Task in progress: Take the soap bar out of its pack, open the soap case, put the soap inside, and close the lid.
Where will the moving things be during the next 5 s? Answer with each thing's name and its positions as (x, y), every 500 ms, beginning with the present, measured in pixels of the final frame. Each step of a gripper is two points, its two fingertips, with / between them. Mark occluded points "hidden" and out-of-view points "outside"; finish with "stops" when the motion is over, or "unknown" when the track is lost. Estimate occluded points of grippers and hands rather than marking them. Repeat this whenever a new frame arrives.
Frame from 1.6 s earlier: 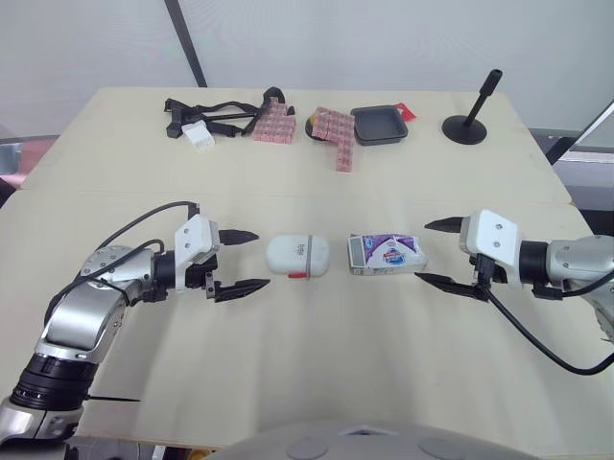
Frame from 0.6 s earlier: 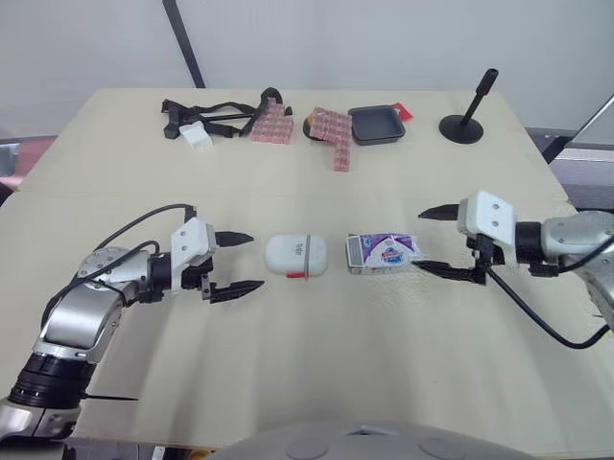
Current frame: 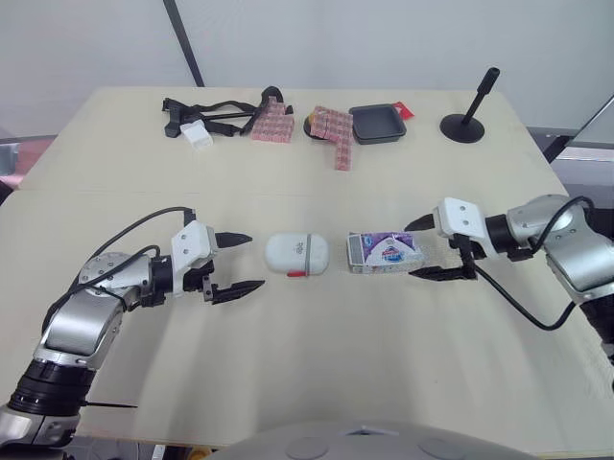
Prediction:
purple and white soap carton: (387, 254) (387, 254) (387, 253) (396, 252) (417, 254) (442, 251) (488, 215) (503, 223) (518, 231) (530, 237) (530, 237)
green soap bar: hidden hidden hidden (377, 256) (389, 256) (386, 261) stops
left gripper: (252, 239)/(266, 281) (251, 239)/(265, 281) (250, 239)/(264, 282) (251, 239)/(264, 282) (254, 237)/(267, 281) (258, 233)/(269, 276) (252, 227)/(263, 269) (258, 224)/(267, 265) (263, 220)/(271, 261) (271, 219)/(276, 259) (285, 225)/(281, 267)
right gripper: (404, 229)/(408, 273) (399, 230)/(403, 272) (397, 232)/(400, 270) (415, 237)/(411, 267) (441, 241)/(437, 269) (466, 241)/(462, 268) (503, 214)/(497, 239) (468, 215)/(459, 246) (434, 216)/(422, 254) (402, 218)/(387, 261) (381, 227)/(365, 269)

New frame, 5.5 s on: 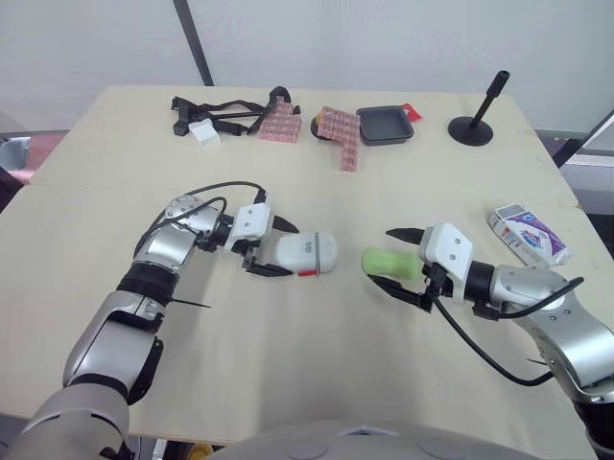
purple and white soap carton: (530, 237) (530, 237) (532, 238) (533, 239) (534, 239) (535, 240) (538, 241) (538, 241) (543, 244) (555, 255) (532, 238)
green soap bar: (390, 263) (390, 263) hidden hidden hidden hidden (400, 267) (400, 267) (402, 268) (407, 270) (393, 263)
translucent white soap case lid: (328, 253) (332, 251) (326, 253) (320, 255) (331, 255) (342, 255) (417, 248) (489, 261) (500, 275) (501, 282) hidden
grey ribbed soap tray: hidden hidden hidden hidden hidden (301, 254) (302, 248) (304, 247) (310, 245) (304, 247) (300, 243)
left gripper: (299, 232)/(294, 273) (303, 230)/(299, 271) (295, 233)/(294, 277) (287, 237)/(288, 283) (289, 234)/(291, 281) (291, 232)/(294, 279) (293, 227)/(295, 273) (296, 226)/(297, 271) (302, 224)/(303, 269) (296, 226)/(296, 271) (291, 223)/(295, 266)
right gripper: (386, 233)/(366, 275) (388, 214)/(365, 248) (353, 235)/(339, 252) (318, 257)/(313, 255) (330, 256)/(325, 254) (342, 255)/(337, 254) (413, 251)/(407, 252) (482, 262)/(476, 264) (497, 254)/(490, 256) (466, 168)/(430, 208) (386, 225)/(370, 268)

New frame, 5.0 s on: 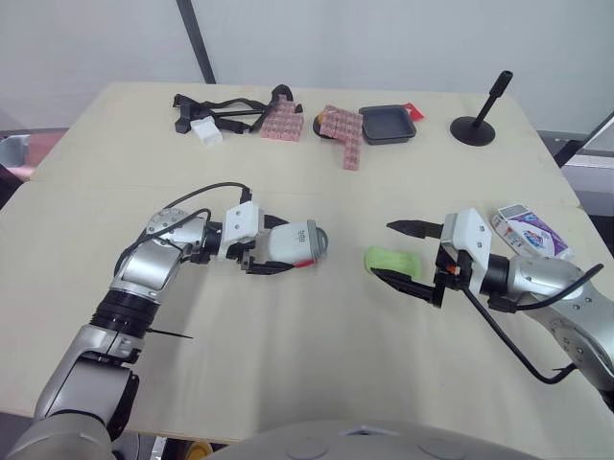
white soap case body with red tag: (293, 243) (295, 246) (307, 246) (311, 245) (300, 246) (284, 249) (262, 250) (259, 255) stops
grey ribbed soap tray: (300, 243) (302, 247) (313, 248) (325, 249) (331, 253) (336, 259) stops
left gripper: (291, 223)/(295, 266) (294, 226)/(296, 269) (308, 227)/(303, 266) (312, 225)/(305, 265) (302, 226)/(294, 265) (286, 228)/(279, 268) (264, 229)/(259, 271) (261, 234)/(260, 277) stops
right gripper: (386, 225)/(370, 268) (401, 211)/(379, 250) (397, 214)/(375, 251) (392, 215)/(370, 252) (388, 217)/(367, 254) (387, 222)/(368, 261) (391, 233)/(377, 275) (391, 236)/(378, 278) (386, 237)/(373, 279) stops

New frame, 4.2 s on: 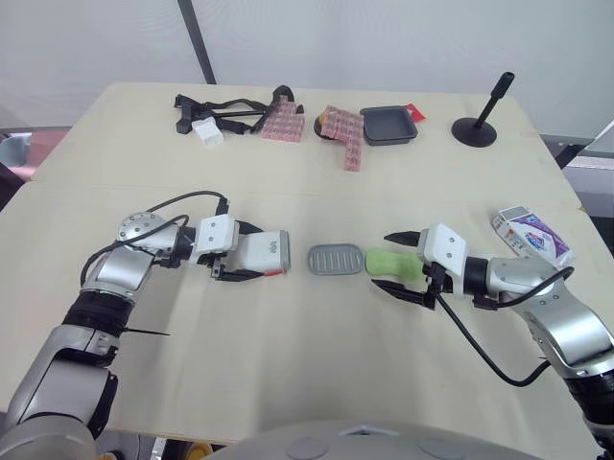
green soap bar: (393, 263) (393, 263) (393, 263) (393, 263) (393, 263) (393, 263) (393, 262) (393, 262) (393, 262) (385, 261) (363, 259)
left gripper: (265, 232)/(265, 274) (264, 234)/(264, 277) (264, 236)/(263, 280) (260, 237)/(258, 282) (250, 227)/(246, 273) (269, 212)/(269, 259) (264, 223)/(264, 271) (263, 225)/(262, 273) (261, 227)/(261, 275) (255, 229)/(256, 276) (243, 230)/(245, 276)
right gripper: (384, 238)/(370, 280) (383, 236)/(370, 278) (382, 235)/(370, 277) (382, 235)/(370, 277) (386, 237)/(374, 279) (397, 236)/(387, 278) (394, 243)/(388, 283) (393, 244)/(388, 280) (392, 245)/(387, 276) (382, 245)/(378, 274) (357, 243)/(355, 273)

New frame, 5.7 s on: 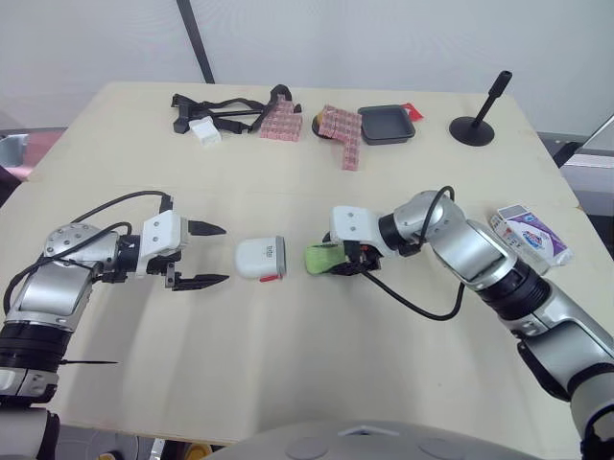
white soap case body with red tag: (261, 259) (261, 259) (261, 259) (261, 259) (261, 259) (258, 256) (248, 248) (245, 252) (247, 255) stops
left gripper: (226, 232)/(229, 277) (237, 228)/(241, 273) (248, 225)/(253, 268) (257, 228)/(259, 271) (266, 236)/(261, 280) (262, 235)/(258, 277) (251, 227)/(249, 271) (248, 230)/(246, 276) (249, 232)/(248, 278) stops
right gripper: (322, 241)/(324, 272) (337, 231)/(333, 269) (351, 222)/(343, 266) (357, 217)/(346, 263) (356, 216)/(344, 261) (357, 217)/(345, 261) (353, 223)/(345, 265) (343, 229)/(339, 270) (339, 234)/(337, 275) (337, 237)/(335, 274) (338, 239)/(336, 268)

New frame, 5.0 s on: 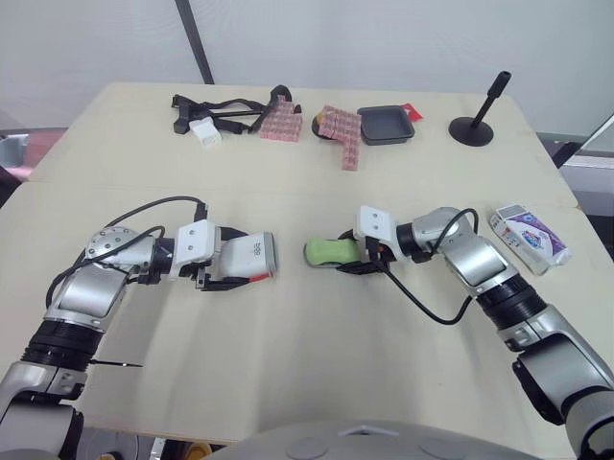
green soap bar: (333, 252) (369, 263) (372, 254) (366, 258) (351, 254) (336, 252) (334, 247) (332, 244) (332, 240) (314, 235) (310, 238)
white soap case body with red tag: (248, 257) (267, 258) (300, 257) (312, 258) (325, 255) (327, 252) (328, 247) (327, 245) (326, 241) (308, 236) (304, 239)
grey ribbed soap tray: (332, 254) (367, 264) (369, 256) (364, 260) (350, 256) (336, 253) (335, 248) (333, 245) (334, 241) (315, 236) (311, 239)
left gripper: (249, 235)/(249, 281) (269, 236)/(267, 282) (302, 235)/(299, 279) (314, 235)/(311, 280) (328, 232)/(324, 277) (329, 230)/(326, 274) (331, 226)/(328, 269) (329, 224)/(327, 267) (328, 219)/(327, 263) (308, 214)/(310, 259) (305, 218)/(305, 263)
right gripper: (338, 239)/(336, 268) (374, 247)/(372, 280) (379, 239)/(376, 272) (371, 242)/(369, 276) (358, 238)/(356, 272) (371, 234)/(368, 274) (370, 245)/(366, 257) (364, 245)/(361, 250) (375, 247)/(371, 264) (390, 235)/(377, 267) (381, 236)/(366, 257)

